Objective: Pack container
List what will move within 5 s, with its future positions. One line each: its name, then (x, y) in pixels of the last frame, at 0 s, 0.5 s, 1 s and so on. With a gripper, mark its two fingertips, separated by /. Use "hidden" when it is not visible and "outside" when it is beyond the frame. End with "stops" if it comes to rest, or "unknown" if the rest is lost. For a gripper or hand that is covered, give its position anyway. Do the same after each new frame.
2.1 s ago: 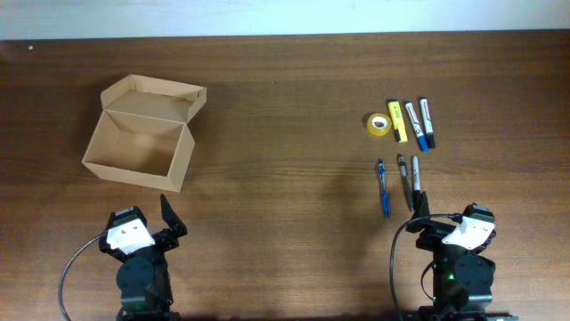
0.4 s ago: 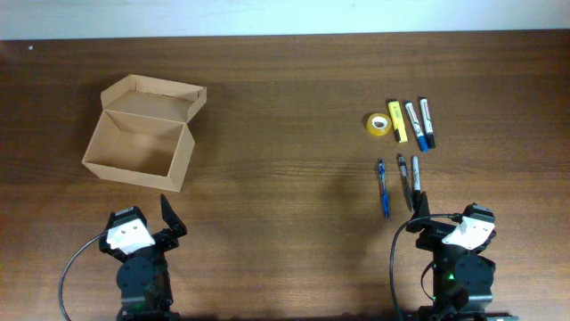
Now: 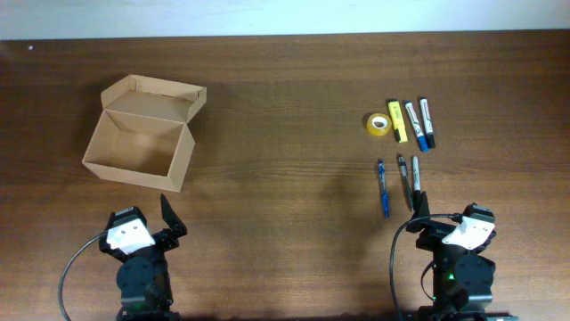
open cardboard box: (144, 133) (144, 133) (144, 133) (144, 133) (144, 133) (144, 133) (142, 139) (186, 105) (229, 100) (260, 121) (285, 127)
left gripper: (112, 213)/(162, 194) (114, 210)/(164, 193) (117, 204)/(168, 189) (124, 169)/(171, 158) (139, 125)/(175, 119) (161, 133)/(187, 132) (175, 145)/(189, 145) (229, 120)/(239, 120) (273, 119)/(283, 119) (301, 137)/(310, 137) (313, 144)/(324, 144)

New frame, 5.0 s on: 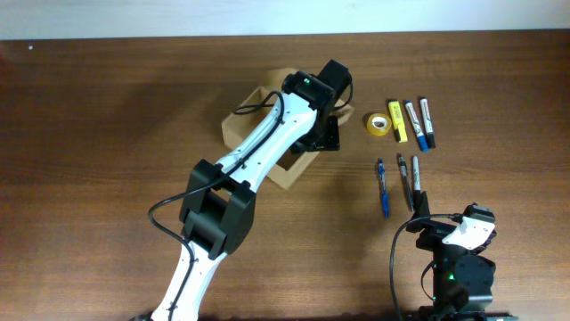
open cardboard box: (285, 128) (288, 126) (288, 126) (288, 126) (288, 126) (288, 126) (290, 127) (296, 130) (301, 132) stops
left gripper: (313, 144)/(322, 144) (303, 124)/(337, 123) (244, 94)/(280, 86) (189, 83)/(223, 73) (191, 98)/(222, 89) (198, 110)/(227, 98) (199, 113)/(232, 102) (195, 116)/(231, 107) (180, 120)/(219, 111) (131, 126)/(172, 108) (115, 131)/(156, 110)
right gripper: (424, 192)/(475, 203) (424, 192)/(475, 203) (420, 192)/(471, 202) (412, 194)/(462, 200) (404, 195)/(455, 198) (404, 195)/(455, 198) (404, 195)/(455, 197) (404, 195)/(456, 193) (406, 177)/(457, 173) (411, 110)/(454, 109) (392, 118)/(427, 118)

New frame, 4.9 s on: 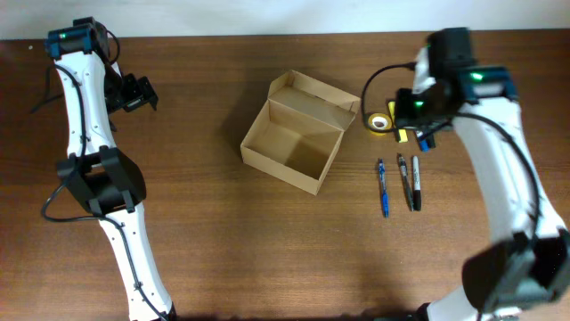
open cardboard box: (301, 132) (300, 132) (294, 129) (284, 125) stops
yellow tape roll: (379, 124) hidden hidden (379, 124) (379, 124) (379, 124) (379, 124) (379, 126) (382, 114) (378, 75) (321, 95)
right gripper: (399, 116)/(433, 116) (366, 125)/(402, 125) (339, 126)/(376, 127) (336, 117)/(370, 118) (351, 112)/(383, 113) (365, 111)/(397, 111) (363, 115)/(395, 115) (363, 123)/(392, 123) (369, 111)/(393, 111) (365, 72)/(390, 71) (309, 97)/(333, 89)

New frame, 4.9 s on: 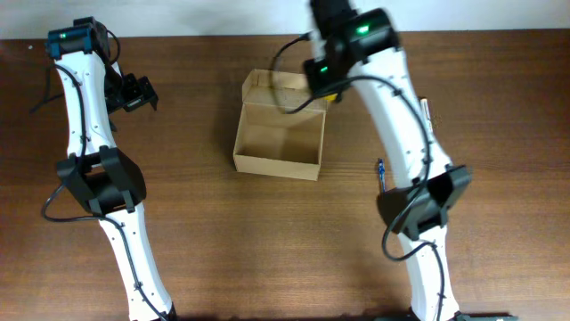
yellow tape roll: (329, 89) (292, 119) hidden (281, 152) stops
yellow highlighter: hidden (397, 120) (397, 120) (397, 120) (397, 120) (397, 120) (397, 120) (397, 120) (396, 123) (362, 52) (270, 121)
right gripper: (316, 90)/(340, 83) (281, 123)/(303, 114) (268, 147)/(289, 138) (262, 132)/(288, 122) (379, 68)/(409, 67) (400, 96)/(427, 97) (393, 114)/(416, 114) (390, 120)/(407, 120) (391, 123)/(403, 123) (358, 59)/(371, 55) (273, 128)/(277, 117)

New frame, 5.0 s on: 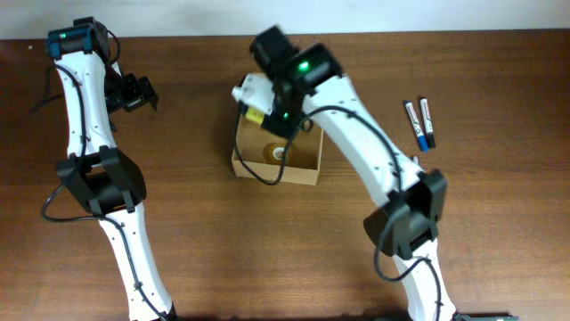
white marker with blue cap: (416, 126) (416, 126) (416, 126) (416, 126) (416, 126) (415, 126) (410, 121) (359, 100) (286, 106) (278, 147) (278, 152)
right gripper: (273, 128)/(277, 117) (273, 131)/(279, 115) (273, 134)/(281, 114) (404, 66)/(424, 65) (425, 94)/(442, 96) (415, 112)/(427, 113) (406, 117)/(415, 117) (356, 100)/(365, 97) (285, 112)/(291, 104) (277, 151)/(280, 142) (276, 159)/(281, 144)

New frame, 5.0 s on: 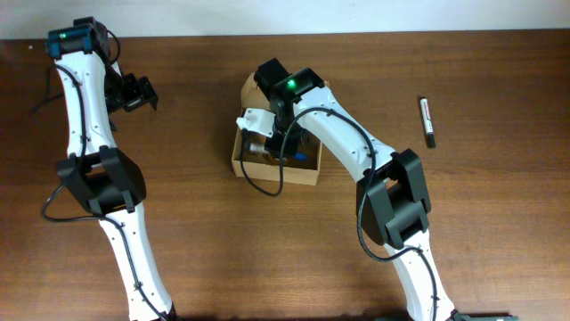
white marker with black cap: (427, 122) (427, 122) (427, 122) (427, 122) (422, 115) (397, 76) (335, 78) (283, 130) hidden hidden (268, 160)
right gripper: (276, 159)/(281, 144) (281, 111)/(292, 96) (432, 64)/(450, 66) (422, 104)/(440, 105) (417, 119)/(428, 118) (393, 84)/(403, 82) (335, 87)/(343, 81) (288, 136)/(292, 127) (284, 159)/(287, 149) (332, 133)/(341, 124) (412, 82)/(434, 77)

